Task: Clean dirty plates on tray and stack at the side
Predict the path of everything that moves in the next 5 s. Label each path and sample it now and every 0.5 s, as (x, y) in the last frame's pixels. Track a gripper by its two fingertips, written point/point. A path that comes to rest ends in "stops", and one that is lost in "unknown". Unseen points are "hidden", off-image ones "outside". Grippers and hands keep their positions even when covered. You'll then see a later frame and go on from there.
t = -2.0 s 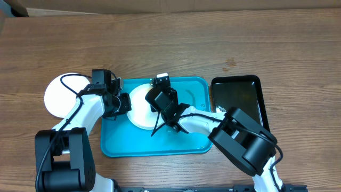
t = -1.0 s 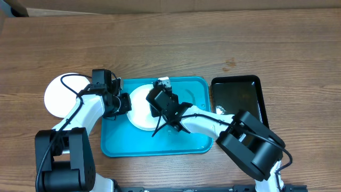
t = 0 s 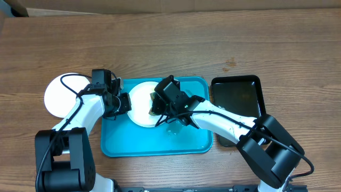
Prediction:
white plate: (150, 105) (150, 105) (150, 105) (150, 105) (150, 104) (151, 104) (151, 104) (151, 104) (151, 104) (150, 101) (148, 95)
green and yellow sponge: (155, 104) (159, 105) (154, 103) (148, 99) (147, 100) (148, 105) (149, 110) (147, 102) (152, 94) (196, 98) (239, 109)
robot's left gripper: (128, 107)/(128, 107) (128, 107)/(128, 107) (128, 107)/(128, 107) (128, 107)/(128, 107) (128, 107)/(128, 107) (128, 107)/(128, 107) (128, 107)/(128, 107) (128, 107)/(128, 107) (128, 107)/(128, 107) (128, 107)/(128, 107) (123, 97)/(123, 97)
robot's right gripper: (156, 106)/(156, 106) (163, 106)/(163, 106) (156, 106)/(156, 106) (151, 102)/(151, 102) (150, 108)/(150, 108) (155, 111)/(156, 111) (155, 113)/(156, 113) (148, 109)/(148, 109) (149, 93)/(149, 94) (204, 94)/(204, 94) (241, 109)/(242, 110)

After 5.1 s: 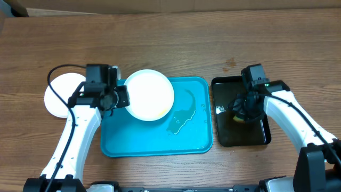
white plate: (149, 95) (168, 82) (183, 82) (192, 82) (199, 82) (210, 80) (218, 79) (225, 74) (230, 67) stops
robot's left gripper: (124, 96)/(124, 96) (144, 80)/(144, 80) (158, 79)/(158, 79) (165, 80)/(165, 80) (172, 79)/(173, 79) (183, 76)/(183, 76) (191, 74)/(191, 74) (199, 66)/(199, 66) (204, 57)/(204, 57) (209, 54)/(209, 54) (216, 58)/(216, 58)
robot's right gripper: (240, 112)/(244, 113) (232, 116)/(253, 121) (244, 126)/(244, 126) (235, 109)/(248, 113) (268, 101)/(268, 101) (266, 117)/(266, 117) (265, 116)/(265, 116) (279, 100)/(282, 103) (274, 91)/(290, 110) stops

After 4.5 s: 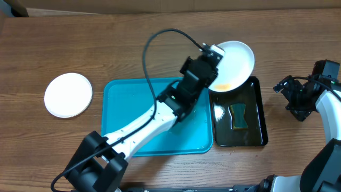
white plate: (230, 66) (231, 66) (234, 66) (231, 74) (185, 65) (126, 67) (75, 84) (67, 93) stops
robot's left gripper: (209, 54)/(209, 54) (216, 58)/(216, 58) (224, 59)/(224, 59) (219, 63)/(219, 63) (172, 51)/(172, 51) (70, 89)/(70, 89) (48, 105)/(48, 105) (45, 109)/(47, 105) (65, 101)/(76, 84) (115, 91)/(136, 82) (126, 91)/(147, 84)

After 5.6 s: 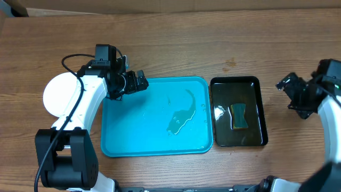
robot's left gripper: (126, 91)/(147, 84) (126, 91)/(148, 84) (126, 91)/(148, 84) (126, 91)/(147, 84) (126, 91)/(148, 84) (126, 91)/(147, 84) (126, 91)/(147, 84) (126, 91)/(147, 84) (123, 85)/(146, 78) (101, 75)/(131, 76) (94, 118)/(126, 122)
robot's right gripper: (276, 86)/(294, 106) (250, 85)/(276, 91) (294, 95)/(325, 93) (269, 100)/(297, 96) (254, 104)/(280, 103) (244, 111)/(273, 106) stops

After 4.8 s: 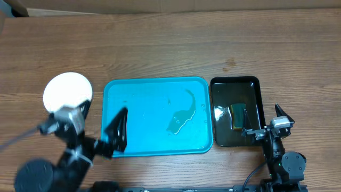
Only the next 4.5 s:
robot's left gripper: (90, 100)/(124, 106) (86, 108)/(119, 116) (72, 106)/(100, 104) (88, 115)/(112, 108) (92, 114)/(121, 112) stops

